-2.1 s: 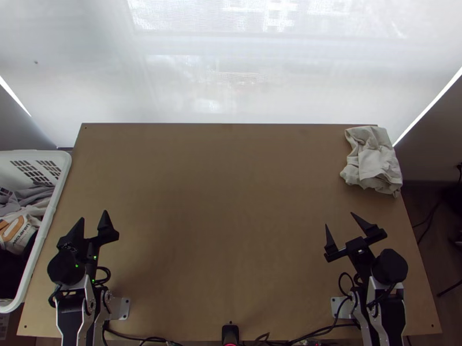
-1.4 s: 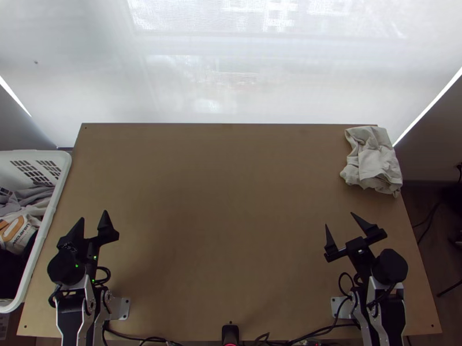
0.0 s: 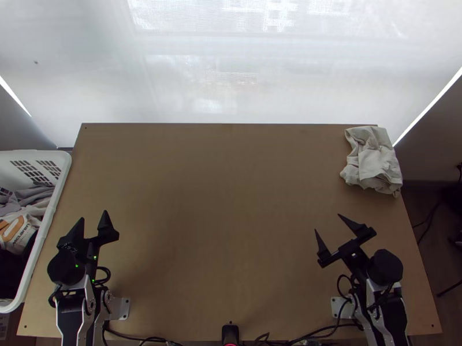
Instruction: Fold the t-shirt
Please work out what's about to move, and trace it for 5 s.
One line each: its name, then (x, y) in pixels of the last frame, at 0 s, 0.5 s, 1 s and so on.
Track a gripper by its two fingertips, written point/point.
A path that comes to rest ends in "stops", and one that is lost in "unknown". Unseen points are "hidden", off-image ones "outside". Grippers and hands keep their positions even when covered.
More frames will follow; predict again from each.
robot's left gripper: (87, 220)/(111, 213) (87, 220)/(111, 213) (90, 219)/(113, 212) (94, 219)/(116, 212) (87, 214)/(113, 209) (70, 202)/(99, 196) (55, 189)/(85, 178) (36, 188)/(69, 176) outside/(26, 188) outside outside
robot's right gripper: (314, 230)/(338, 214) (325, 216)/(355, 205) (344, 207)/(378, 205) (357, 196)/(392, 197) (364, 194)/(399, 199) (366, 182)/(400, 191) (369, 179)/(406, 183) (357, 181)/(391, 182) (347, 185)/(380, 185) (346, 189)/(378, 188) (343, 189)/(375, 188)

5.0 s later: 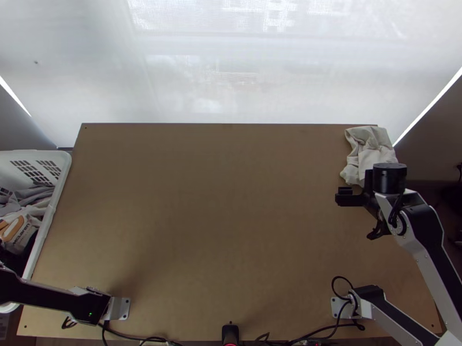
black t-shirt: (10, 271) (10, 271) (10, 271) (18, 230) (26, 188) (68, 164) (132, 151) (197, 138) (222, 134) (222, 137) (225, 131)
robot's left gripper: outside outside outside outside outside outside outside outside (238, 1)/(238, 1) (244, 7)/(244, 7) (235, 2)/(235, 2)
robot's right gripper: (343, 189)/(375, 188) (341, 189)/(373, 188) (339, 193)/(370, 191) (338, 196)/(369, 194) (339, 198)/(370, 197) (344, 203)/(376, 203) (351, 211)/(384, 212) (319, 210)/(345, 208) (267, 182)/(288, 171) (252, 165)/(269, 155) (267, 150)/(268, 150)

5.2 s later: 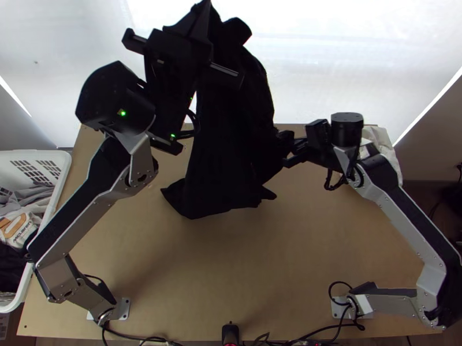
black t-shirt: (227, 128) (222, 107) (178, 105) (129, 140) (114, 162) (149, 161) (183, 173) (210, 183) (203, 186) (198, 190) (202, 192)
robot's left gripper: outside outside outside outside outside (87, 37)/(87, 37) (191, 49)/(191, 49) (218, 60)/(240, 67) (182, 109)/(213, 123) (151, 107)/(180, 118) (185, 102)/(210, 108)
robot's right gripper: (282, 142)/(283, 142) (322, 112)/(323, 112) (318, 86)/(320, 86) (250, 78)/(251, 77) (202, 117)/(202, 116) (256, 146)/(256, 145) (295, 184)/(295, 183) (302, 203)/(302, 202) (295, 200)/(296, 199) (291, 198)/(292, 198) (297, 196)/(297, 196)

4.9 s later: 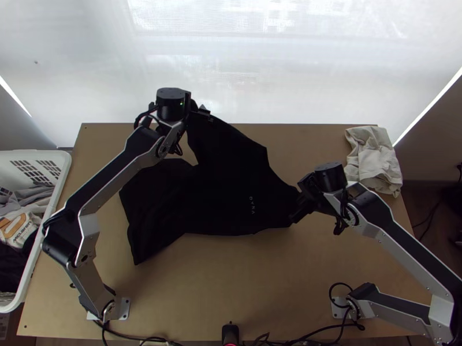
robot's left gripper: (178, 97)/(204, 105) (192, 122)/(214, 126) (149, 167)/(173, 172) (119, 211)/(144, 217) (116, 235)/(131, 239) (124, 240)/(135, 243) (133, 224)/(133, 224) (120, 194)/(120, 194) (120, 190)/(120, 190) (123, 193)/(123, 193) (121, 200)/(121, 200)
robot's right gripper: (296, 196)/(296, 196) (297, 197)/(297, 197) (295, 193)/(295, 192) (289, 184)/(290, 183) (287, 173)/(288, 173) (286, 168)/(286, 168) (281, 155)/(281, 154) (270, 143)/(281, 138) (279, 169)/(302, 159) (266, 209)/(284, 193) (256, 211)/(270, 198)

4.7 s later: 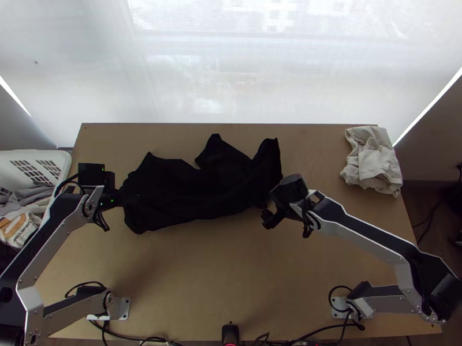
black t-shirt: (203, 185) (203, 183) (202, 181) (211, 184) (222, 195) (224, 199) (224, 200) (224, 200) (224, 200) (224, 200) (220, 203)
robot's left gripper: (123, 196)/(123, 196) (121, 201)/(121, 201) (118, 197)/(118, 197) (121, 188)/(121, 188) (141, 175)/(141, 175) (144, 161)/(166, 165) (138, 200)/(160, 208) (151, 195)/(173, 200) (169, 196)/(174, 197) (159, 201)/(159, 201) (135, 232)/(135, 232)
robot's right gripper: (261, 212)/(278, 197) (258, 205)/(264, 199) (275, 191)/(275, 191) (299, 194)/(299, 194) (305, 239)/(305, 239) (301, 238)/(301, 238) (294, 228)/(294, 228) (294, 230)/(294, 230) (297, 230)/(297, 230) (299, 228)/(299, 228) (304, 246)/(304, 246)

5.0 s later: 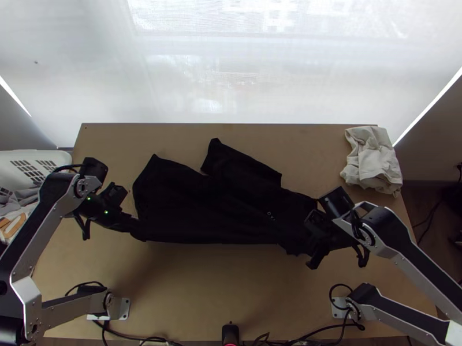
black t-shirt: (220, 203) (215, 226) (209, 235) (211, 239) (211, 239) (211, 239) (211, 239) (211, 239) (209, 237) (207, 235) (206, 234)
robot's left gripper: (135, 232)/(135, 232) (105, 255)/(105, 255) (104, 270)/(105, 271) (111, 217)/(129, 230) (133, 159)/(152, 166) (144, 164)/(162, 170) (150, 174)/(165, 179) (156, 181)/(160, 182) (151, 168)/(151, 168) (138, 160)/(138, 160) (135, 159)/(135, 159)
robot's right gripper: (304, 246)/(304, 246) (308, 280)/(308, 280) (294, 300)/(294, 294) (284, 295)/(291, 269) (280, 250)/(294, 229) (273, 217)/(290, 201) (263, 189)/(280, 175) (249, 178)/(265, 165) (237, 180)/(252, 168) (247, 181)/(261, 171) (259, 186)/(269, 179)

